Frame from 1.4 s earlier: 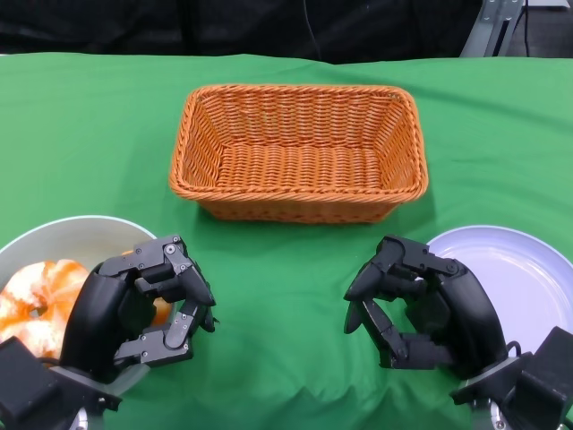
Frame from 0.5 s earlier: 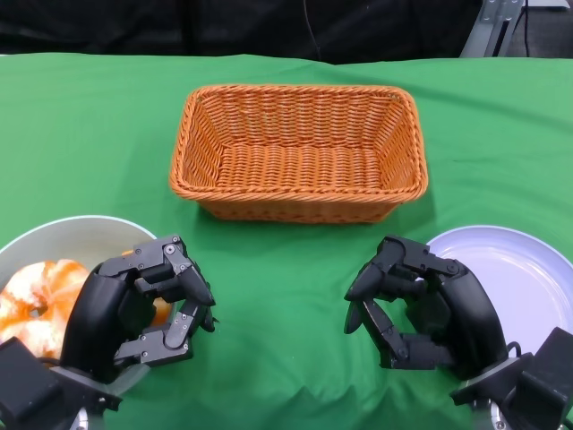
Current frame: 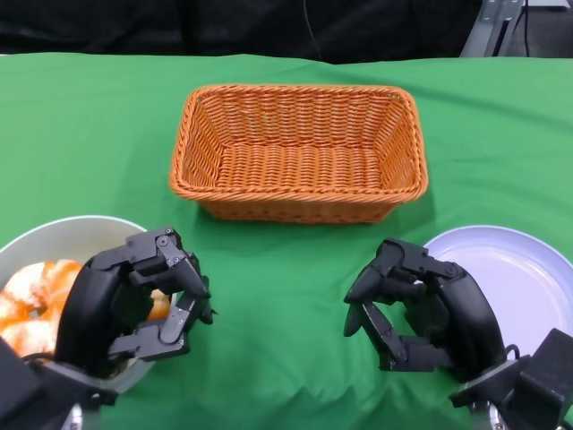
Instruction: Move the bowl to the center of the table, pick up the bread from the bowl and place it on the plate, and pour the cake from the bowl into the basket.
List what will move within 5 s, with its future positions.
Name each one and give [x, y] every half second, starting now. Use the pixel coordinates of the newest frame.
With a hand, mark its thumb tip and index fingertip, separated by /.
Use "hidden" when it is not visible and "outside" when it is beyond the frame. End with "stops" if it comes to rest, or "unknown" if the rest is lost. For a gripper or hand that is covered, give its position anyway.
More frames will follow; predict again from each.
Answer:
grey bowl: [75, 312] [75, 312] [75, 312] [75, 312] [75, 312] [75, 312] [75, 312] [75, 312] [75, 312] [94, 308] [118, 304]
pale ring bread with orange stripes: [56, 313] [56, 313] [56, 313] [56, 313] [56, 313] [56, 313] [56, 313] [56, 313] [56, 313] [77, 309] [102, 305]
golden ring bread: [142, 301] [142, 301] [142, 301] [142, 301] [142, 301] [142, 301] [142, 301] [142, 301] [142, 301] [162, 298] [187, 295]
magenta cake slice: hidden hidden hidden [16, 365] [16, 365] [16, 365] [16, 365] [16, 365] [16, 365] [39, 361] [67, 357]
chocolate cake slice: hidden hidden hidden [82, 363] [82, 363] [82, 363] [82, 363] [82, 363] [82, 363] [103, 359] [128, 355]
left robot hand: [199, 288]/[209, 297] outside outside outside outside outside outside outside outside outside [39, 271]/[19, 251]

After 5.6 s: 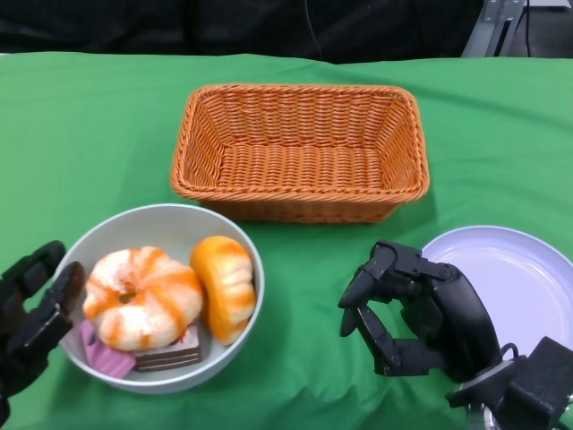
grey bowl: [158, 298] [182, 295] [211, 292] [242, 296] [261, 299] [277, 302] [293, 304] [306, 306] stops
pale ring bread with orange stripes: [142, 298] [167, 297] [195, 294] [226, 298] [245, 301] [259, 302] [275, 304] [288, 305] stops
golden ring bread: [223, 289] [244, 284] [270, 281] [299, 284] [318, 289] [334, 294] [350, 298] [362, 301] stops
magenta cake slice: [107, 348] [133, 345] [161, 341] [193, 345] [210, 348] [224, 349] [238, 349] [250, 347] stops
chocolate cake slice: [166, 348] [192, 346] [218, 344] [248, 347] [265, 350] [278, 353] [292, 355] [304, 356] stops
left robot hand: [77, 264]/[61, 245] [104, 264]/[86, 248] [134, 264]/[116, 244] [166, 271]/[148, 249] [185, 274]/[168, 250] [202, 274]/[185, 248] [219, 274]/[202, 247] [227, 269]/[208, 240] [203, 254]/[174, 210] [164, 243]/[137, 196] [140, 256]/[145, 237]
right robot hand: [351, 307]/[339, 306] [351, 306]/[339, 305] [352, 306]/[340, 304] [352, 306]/[340, 304] [352, 306]/[340, 304] [351, 305]/[340, 303] [351, 304]/[340, 302] [351, 302]/[339, 300] [350, 301]/[338, 300] [351, 305]/[337, 296] [356, 314]/[335, 285]

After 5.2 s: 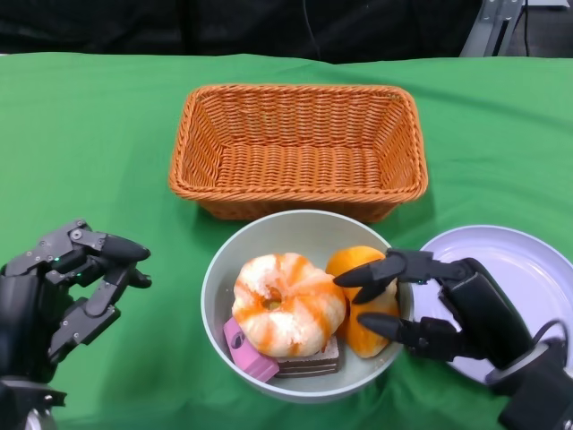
pale ring bread with orange stripes: [289, 305] [289, 305] [289, 305] [289, 305] [290, 303] [289, 304] [289, 301] [284, 268] [353, 254] [421, 240] [480, 234]
left robot hand: [131, 262]/[149, 254] [135, 265]/[152, 256] [140, 266]/[156, 257] [143, 260]/[160, 253] [141, 257]/[161, 249] [144, 259]/[164, 251] [145, 260]/[165, 253] [146, 262]/[166, 255] [141, 262]/[160, 255] [137, 261]/[154, 254] [133, 261]/[148, 254]
right robot hand: [358, 318]/[334, 281] [351, 339]/[311, 272] [341, 355]/[289, 268] [327, 353]/[272, 281] [324, 349]/[265, 284] [319, 350]/[265, 290] [312, 348]/[269, 294] [311, 321]/[268, 258] [368, 309]/[337, 244] [426, 296]/[407, 229] [475, 290]/[466, 223]

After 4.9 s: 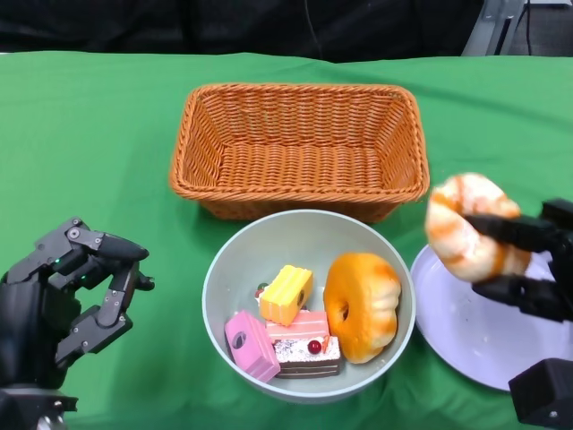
pale ring bread with orange stripes: [476, 228] [492, 257] [480, 273] [476, 277] [468, 279] [449, 271] stops
lavender plate: [500, 307] [500, 307] [500, 307] [497, 303] [493, 297] stops
left robot hand: [133, 261]/[149, 254] [133, 261]/[147, 254] [133, 261]/[146, 254] [132, 261]/[146, 254] [132, 261]/[145, 255] [132, 262]/[144, 255] [132, 262]/[145, 256] [134, 264]/[146, 258] [137, 266]/[149, 260] [139, 268]/[151, 263] [141, 271]/[154, 266]
right robot hand: [472, 287]/[463, 218] [485, 305]/[478, 243] [474, 314]/[466, 257] [473, 322]/[462, 257] [470, 334]/[456, 255] [451, 344]/[434, 250] [450, 343]/[432, 244] [437, 336]/[407, 241] [411, 317]/[364, 228] [389, 303]/[327, 221] [384, 309]/[316, 238]

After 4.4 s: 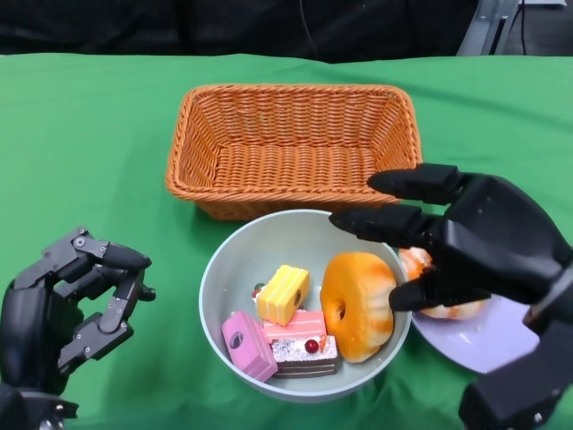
grey bowl: [307, 306] [307, 306] [307, 306] [307, 306] [308, 306] [311, 306] [315, 306] [318, 306] [316, 307] [300, 306] [277, 304]
golden ring bread: [361, 307] [361, 307] [361, 307] [361, 307] [361, 308] [363, 309] [363, 310] [362, 312] [354, 313] [340, 312] [330, 310]
magenta cake slice: [252, 346] [252, 346] [252, 346] [252, 346] [252, 346] [254, 345] [255, 344] [256, 344] [253, 344] [237, 340] [212, 324]
chocolate cake slice: [305, 357] [305, 357] [305, 357] [305, 357] [306, 357] [307, 357] [309, 357] [311, 357] [307, 358] [290, 354] [264, 343]
yellow cake slice: [285, 295] [285, 295] [285, 295] [285, 295] [285, 294] [287, 293] [288, 293] [288, 293] [283, 293] [271, 291] [262, 283]
salmon pink cake slice: [296, 328] [296, 328] [296, 328] [296, 328] [297, 328] [298, 328] [299, 328] [299, 328] [295, 328] [281, 325] [265, 315]
left robot hand: [139, 268]/[150, 262] [141, 271]/[153, 265] [142, 273]/[156, 268] [145, 271]/[159, 266] [148, 270]/[163, 264] [152, 270]/[166, 264] [156, 272]/[171, 266] [162, 274]/[177, 269] [166, 277]/[181, 272] [169, 280]/[184, 273] [171, 280]/[186, 274]
right robot hand: [390, 302]/[329, 218] [385, 308]/[318, 234] [380, 314]/[307, 251] [385, 317]/[305, 264] [391, 319]/[308, 274] [400, 318]/[317, 280] [402, 322]/[320, 287] [401, 329]/[318, 295] [393, 333]/[316, 300] [371, 333]/[311, 302] [340, 334]/[302, 307]

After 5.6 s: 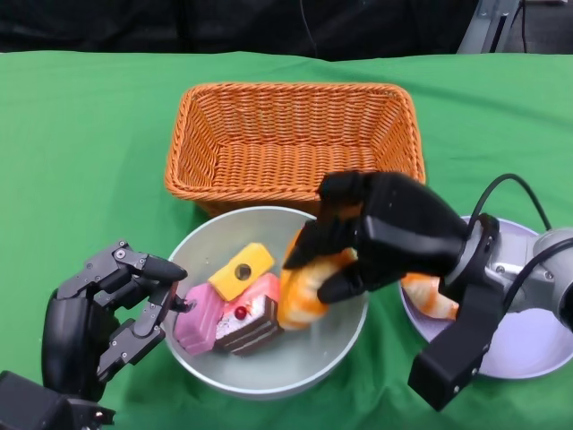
golden ring bread: [315, 277] [297, 258] [318, 228] [354, 209] [409, 207] [453, 213] [487, 231] [494, 239] [496, 244] [497, 249] [494, 255]
magenta cake slice: [199, 319] [229, 328] stops
chocolate cake slice: [248, 325] [291, 354] stops
yellow cake slice: [241, 271] [276, 292] stops
salmon pink cake slice: [252, 298] [288, 321] [288, 321] stops
left robot hand: [171, 280]/[187, 274] [167, 280]/[184, 274] [164, 279]/[180, 274] [160, 278]/[175, 273] [153, 278]/[168, 273] [146, 279]/[162, 274] [141, 279]/[159, 274] [141, 274]/[158, 268] [141, 266]/[157, 260] [141, 259]/[157, 253] [140, 260]/[156, 254]
right robot hand: [319, 296]/[284, 267] [311, 283]/[275, 249] [329, 255]/[303, 217] [362, 236]/[346, 194] [412, 229]/[405, 187] [451, 230]/[450, 190] [482, 244]/[484, 206] [492, 253]/[492, 216] [497, 260]/[493, 223] [502, 267]/[494, 231] [503, 278]/[493, 240]

